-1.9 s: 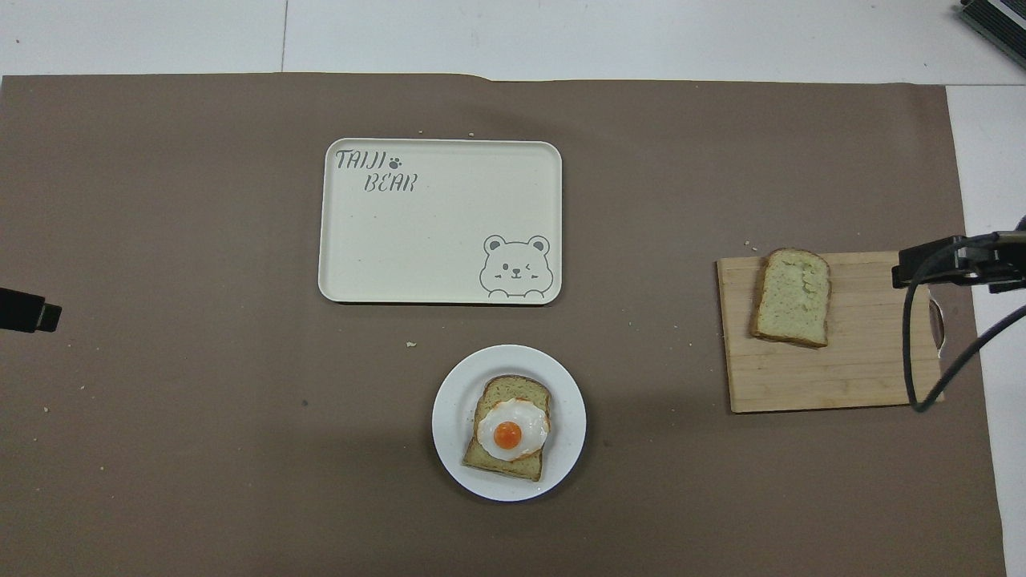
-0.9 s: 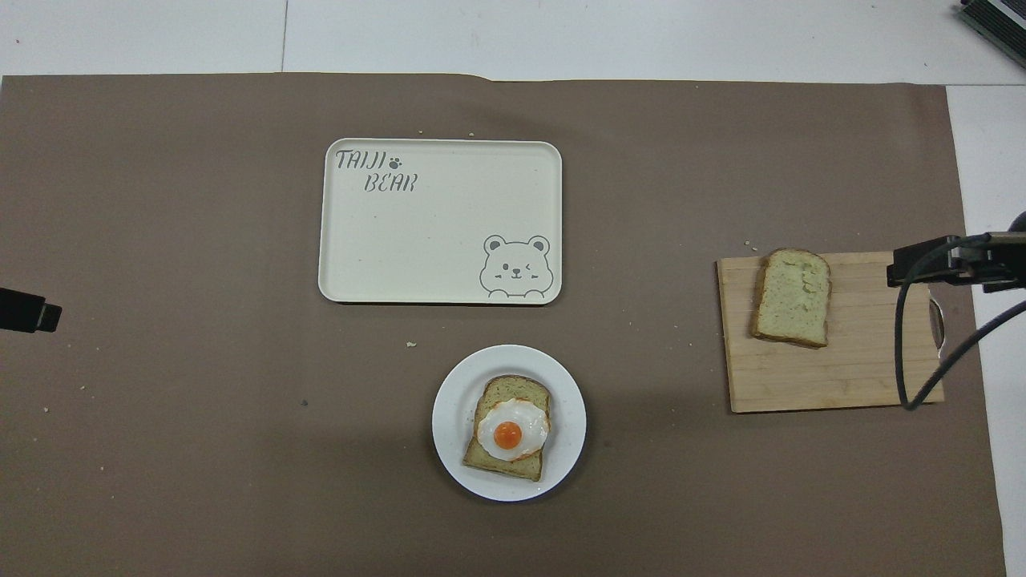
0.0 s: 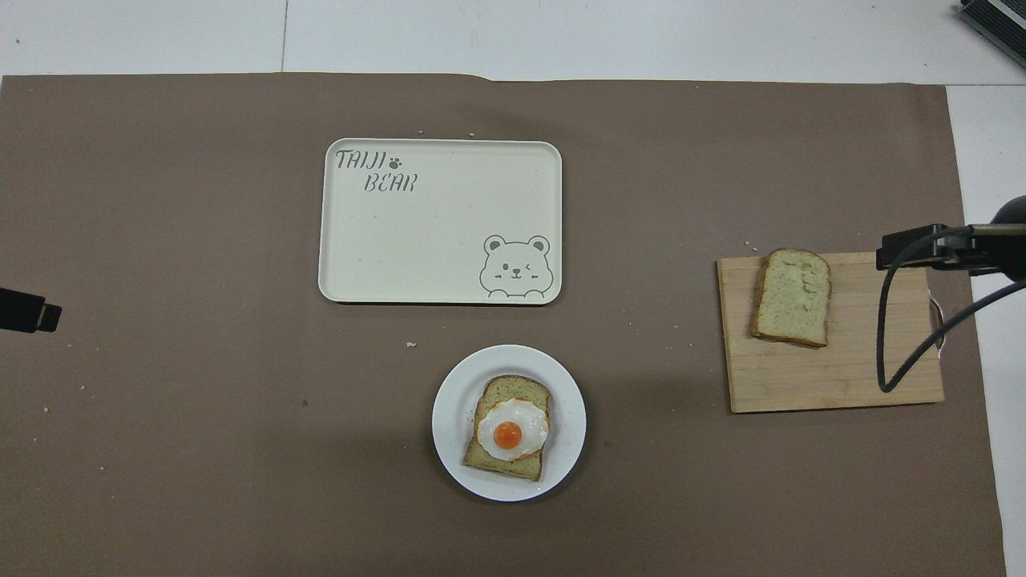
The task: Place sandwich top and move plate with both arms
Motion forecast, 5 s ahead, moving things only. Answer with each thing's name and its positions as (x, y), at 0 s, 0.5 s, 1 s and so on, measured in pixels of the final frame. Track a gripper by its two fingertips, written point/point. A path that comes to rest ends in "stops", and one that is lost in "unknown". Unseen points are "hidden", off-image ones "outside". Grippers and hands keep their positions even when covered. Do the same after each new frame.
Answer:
plain bread slice: (792, 297) (792, 297) (792, 297) (792, 297) (792, 297) (792, 297) (790, 292) (802, 299) (780, 336) (679, 365) (564, 388)
robot's right gripper: (972, 264)/(883, 259) (943, 260)/(861, 258) (875, 258)/(813, 255) (849, 278)/(797, 272) (844, 295)/(798, 288) (824, 292)/(806, 288) (821, 285)/(816, 284) (835, 281)/(830, 282) (810, 314)/(805, 316) (706, 341)/(700, 343) (597, 368)/(590, 370)

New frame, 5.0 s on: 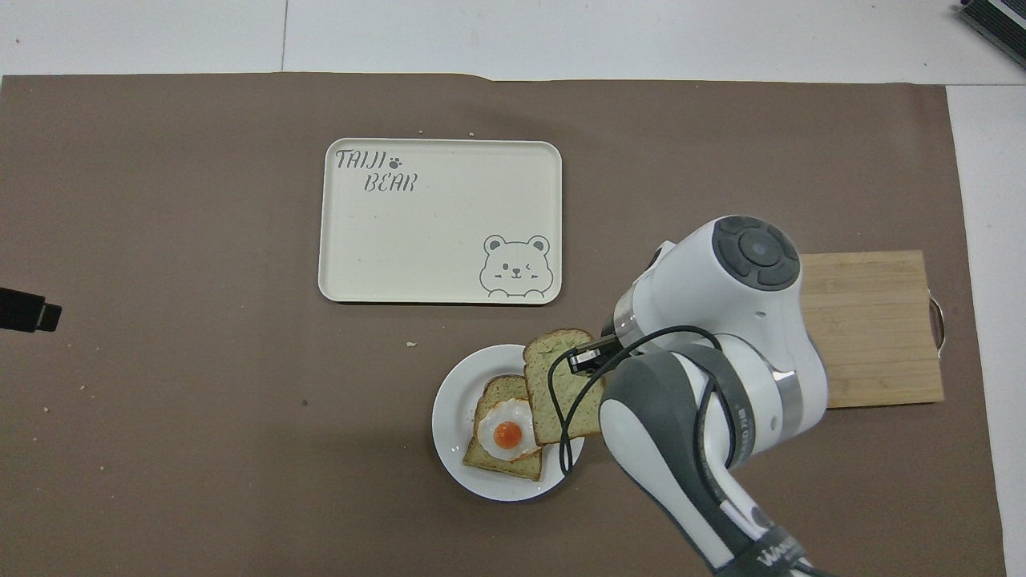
plain bread slice: (566, 386) (526, 419) (509, 435) stops
robot's left gripper: (49, 317)/outside (49, 317)/outside (49, 317)/outside (49, 317)/outside (49, 317)/outside (49, 317)/outside (55, 319)/outside (166, 319)/(96, 310) (339, 343)/(289, 340) (420, 381)/(379, 376) (445, 407)/(415, 403)
robot's right gripper: (601, 366)/(594, 368) (549, 406)/(542, 407) (539, 422)/(531, 424) (570, 379)/(517, 389) (676, 310)/(612, 314) (814, 266)/(738, 261) (932, 264)/(846, 248) outside/(952, 261) outside/(935, 295) (1017, 310)/(921, 296) (1017, 305)/(921, 300)

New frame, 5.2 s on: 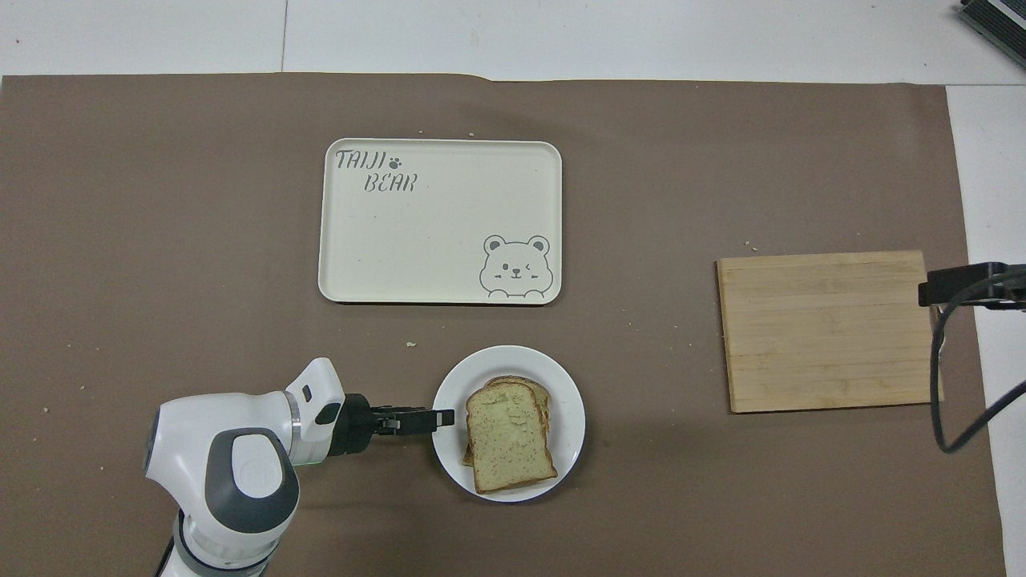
plain bread slice: (510, 436) (510, 436) (523, 437) (486, 375) (451, 282) (429, 227) stops
round white plate: (508, 423) (508, 423) (517, 425) (483, 362) (449, 269) (425, 214) (422, 219) (428, 222) stops
bread slice with egg: (508, 428) (508, 428) (517, 429) (484, 367) (451, 275) (427, 221) stops
robot's left gripper: (454, 413)/(428, 410) (465, 418)/(450, 416) (465, 422)/(463, 422) (425, 371)/(424, 371) (386, 268)/(385, 268) (363, 221)/(362, 222) (380, 225)/(379, 225) (381, 225)/(369, 228) (333, 202)/(292, 199) (197, 208)/(132, 190) (87, 252)/outside
robot's right gripper: (1024, 299)/(928, 294) (1024, 281)/(927, 276) stops

